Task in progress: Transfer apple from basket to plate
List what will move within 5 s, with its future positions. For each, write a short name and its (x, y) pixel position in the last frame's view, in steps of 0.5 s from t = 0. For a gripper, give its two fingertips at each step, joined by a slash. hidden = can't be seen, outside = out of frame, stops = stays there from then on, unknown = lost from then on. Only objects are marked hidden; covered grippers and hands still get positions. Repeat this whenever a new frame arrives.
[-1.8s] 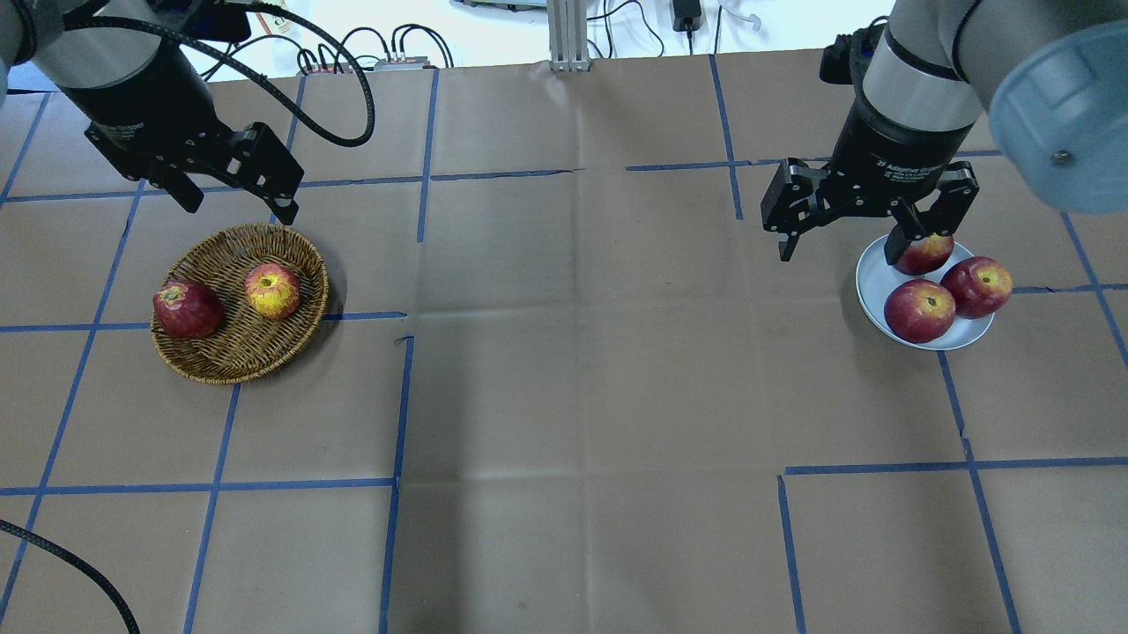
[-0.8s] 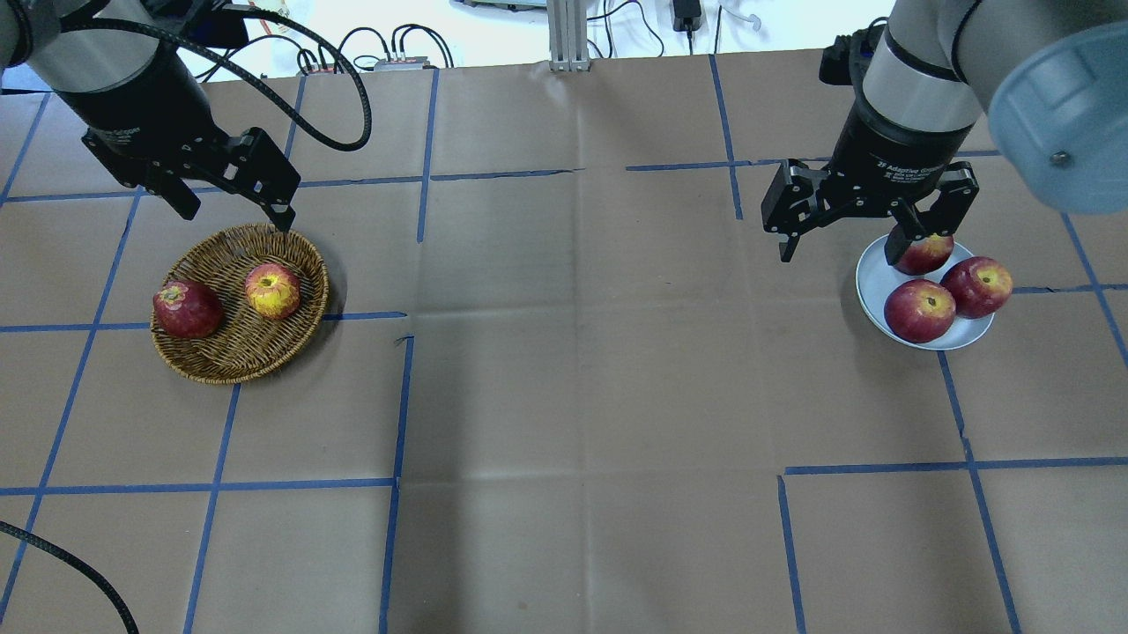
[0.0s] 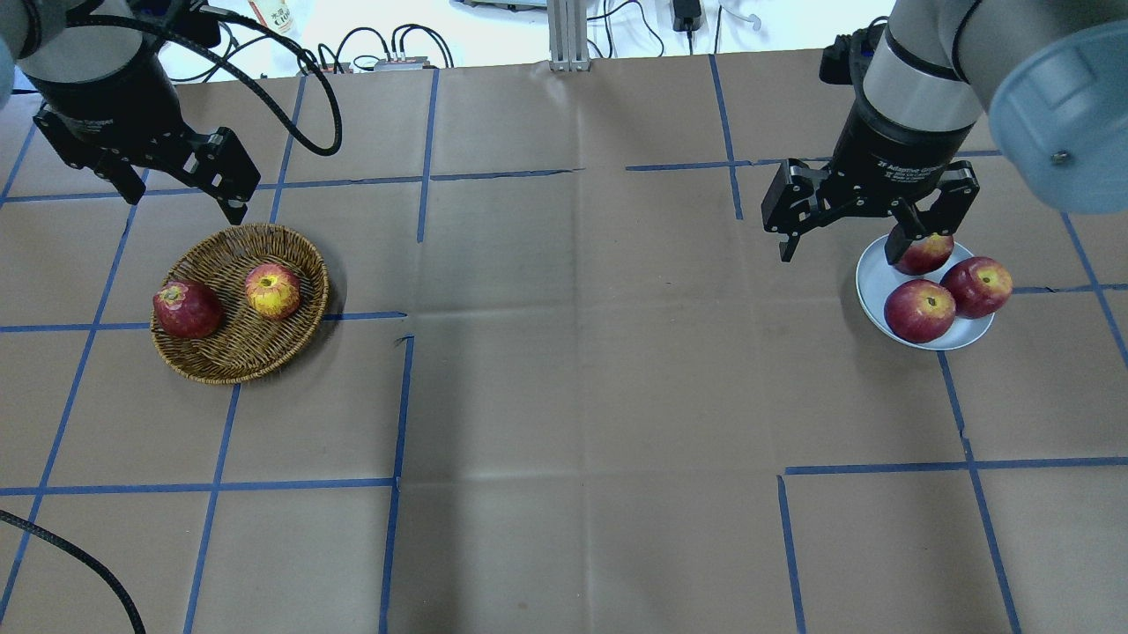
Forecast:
red-yellow apple: (271, 291) (271, 291) (271, 291) (271, 291) (271, 291) (271, 291) (271, 291) (271, 291) (271, 291) (269, 287) (293, 273)
robot's left gripper: (143, 198)/(237, 216) (165, 206)/(255, 219) (204, 211)/(280, 229) (227, 202)/(282, 232) (235, 236)/(277, 265) (247, 251)/(285, 280) (247, 258)/(283, 287) (253, 270)/(288, 298) (261, 281)/(292, 306) (267, 287)/(289, 305) (272, 271)/(296, 286)

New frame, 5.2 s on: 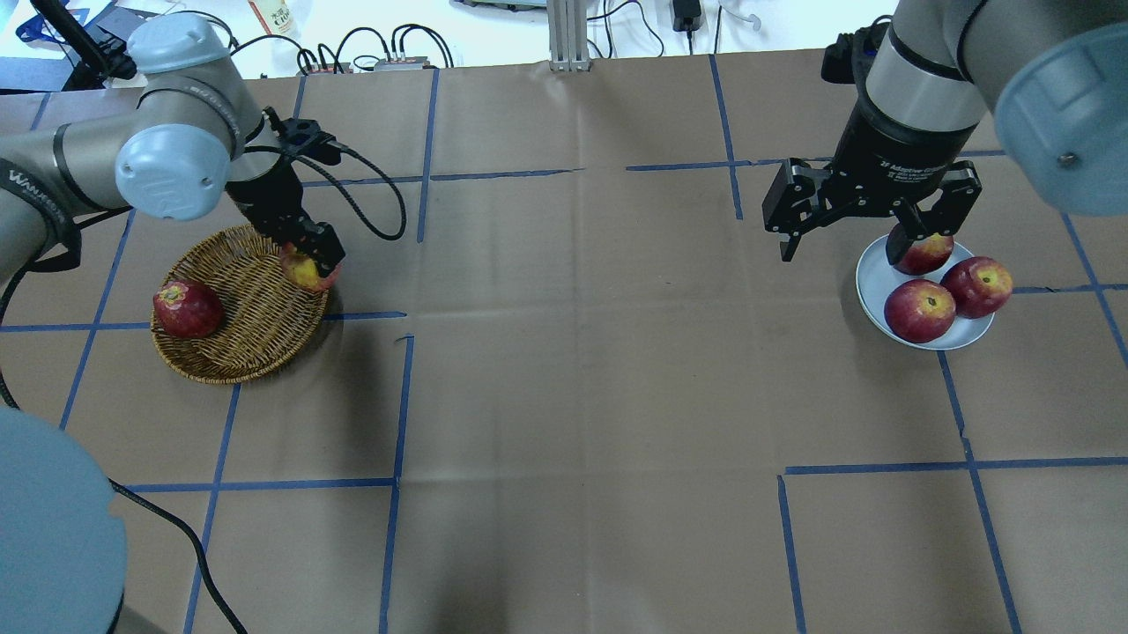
red-yellow apple: (310, 264) (424, 264) (520, 281) (580, 296) stops
robot's left gripper: (302, 261)/(330, 275) (412, 263)/(449, 269) (509, 283)/(548, 284) (565, 295)/(602, 295) (569, 301)/(605, 301) (567, 304)/(606, 304) (555, 301)/(615, 302) (556, 285)/(620, 284) (467, 253)/(538, 260) (299, 282)/(385, 283) (240, 317)/(333, 311)
robot's right gripper: (789, 253)/(886, 256) (789, 253)/(886, 256) (788, 253)/(885, 256) (788, 253)/(885, 257) (788, 253)/(885, 257) (788, 254)/(885, 258) (787, 254)/(884, 258) (788, 254)/(885, 258) (788, 254)/(885, 258) (787, 251)/(884, 255) (756, 238)/(851, 243)

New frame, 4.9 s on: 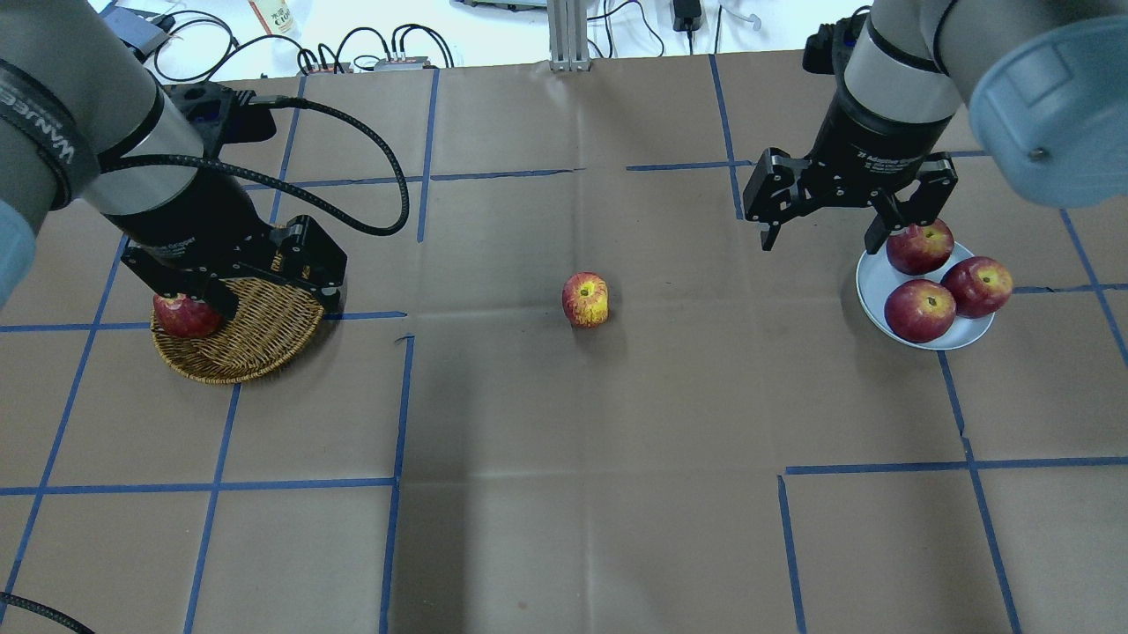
red-yellow apple: (585, 299) (585, 299) (585, 300) (585, 301) (585, 302) (590, 294) (600, 278) (611, 262) (778, 221) (962, 236) (1000, 267)
robot's left gripper: (241, 310)/(333, 304) (250, 315)/(340, 310) (276, 317)/(365, 317) (280, 308)/(369, 310) (263, 303)/(353, 307) stops
robot's right gripper: (770, 242)/(866, 247) (657, 229)/(744, 236) (559, 242)/(633, 250) (548, 277)/(615, 278) (554, 292)/(616, 288) (556, 301)/(616, 295) (573, 308)/(611, 304) (596, 266)/(634, 263) (753, 224)/(796, 221) (936, 242)/(978, 237) (975, 271)/(1015, 266)

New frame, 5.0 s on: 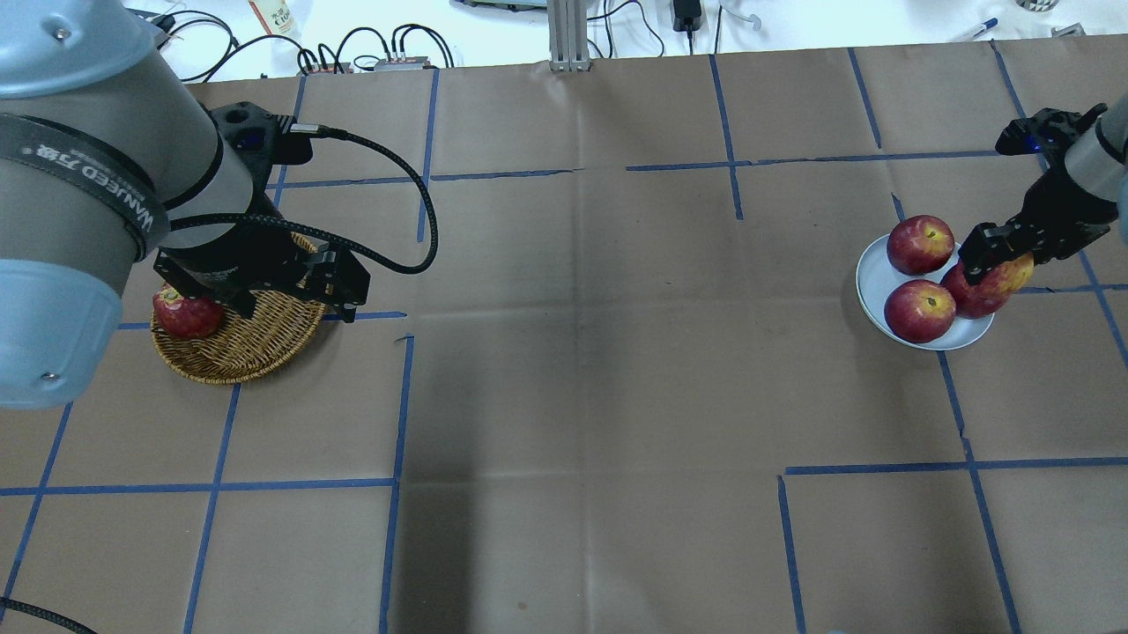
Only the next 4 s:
red-yellow apple: (1003, 269) (982, 272) (966, 269) (961, 260) stops
robot's right gripper: (973, 273)/(1013, 268) (947, 281)/(984, 277) (942, 278)/(979, 273) (942, 255)/(999, 247) (915, 210)/(987, 196) (830, 235)/(914, 230) (790, 280)/(882, 277) (795, 280)/(892, 282) (798, 262)/(896, 264)

